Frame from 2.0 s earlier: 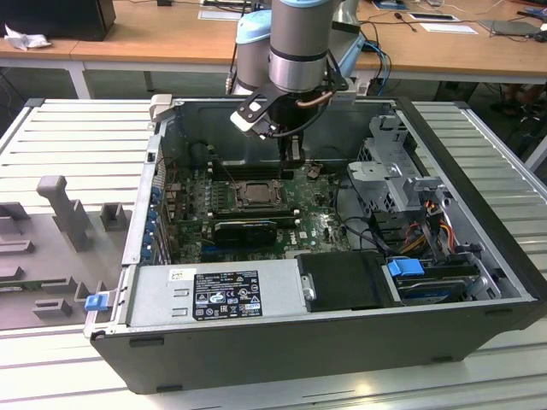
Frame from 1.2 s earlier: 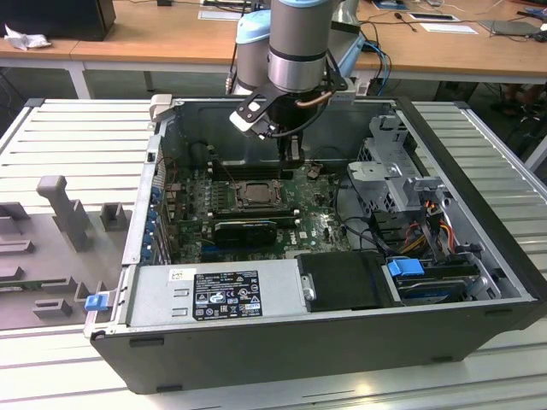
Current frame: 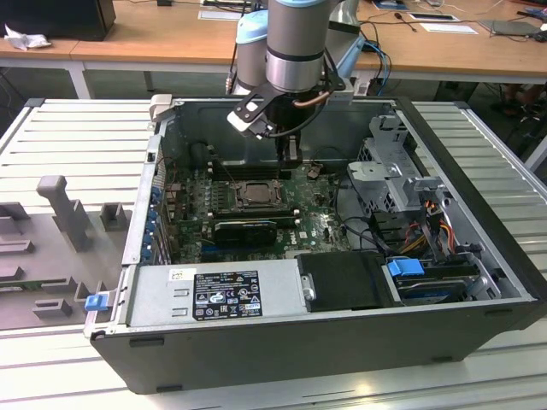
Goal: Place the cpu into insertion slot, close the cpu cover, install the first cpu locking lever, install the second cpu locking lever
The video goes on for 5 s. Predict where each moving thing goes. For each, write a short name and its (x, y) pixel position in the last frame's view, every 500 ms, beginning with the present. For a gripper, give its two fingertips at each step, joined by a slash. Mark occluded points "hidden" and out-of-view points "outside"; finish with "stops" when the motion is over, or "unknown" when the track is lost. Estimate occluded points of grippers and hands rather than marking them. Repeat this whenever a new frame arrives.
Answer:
gripper: (284, 179)/(284, 179) (283, 179)/(283, 179) (283, 179)/(283, 179) (282, 179)/(282, 179) (281, 179)/(281, 179) (279, 180)/(279, 179) (276, 180)/(276, 179) (271, 180)/(271, 179) (268, 180)/(268, 180) (265, 180)/(265, 180) (264, 178)/(264, 178)

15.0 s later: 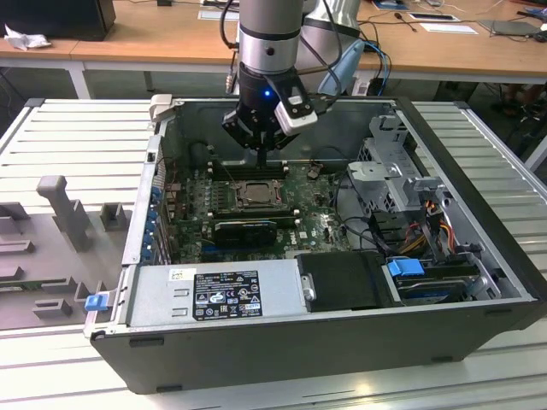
gripper: (261, 167)/(261, 167) (261, 167)/(261, 167) (261, 167)/(261, 167) (255, 167)/(254, 167) (249, 167)/(249, 167) (235, 168)/(234, 168) (225, 168)/(225, 168) (217, 169)/(217, 169) (213, 169)/(213, 169) (210, 168)/(210, 169) (210, 166)/(210, 166)

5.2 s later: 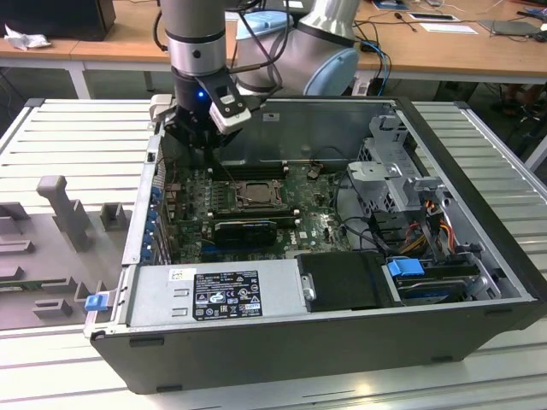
metal CPU locking lever: (225, 168) (227, 168) (232, 167) (241, 168) (253, 173) stops
gripper: (210, 165)/(210, 165) (213, 163)/(213, 163) (225, 163)/(225, 163) (232, 163)/(232, 163) (238, 164)/(238, 164) (241, 162)/(240, 162) (246, 166)/(246, 166) (250, 168)/(250, 168) (254, 168)/(254, 168) (257, 168)/(257, 168) (262, 170)/(261, 170)

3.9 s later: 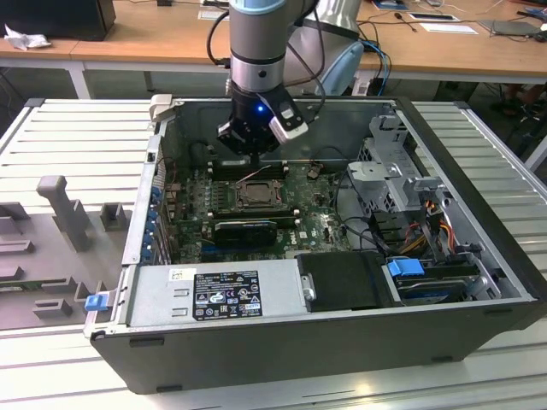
gripper: (253, 169)/(253, 169) (256, 168)/(256, 168) (261, 170)/(261, 170) (264, 171)/(263, 171) (265, 174)/(264, 174) stops

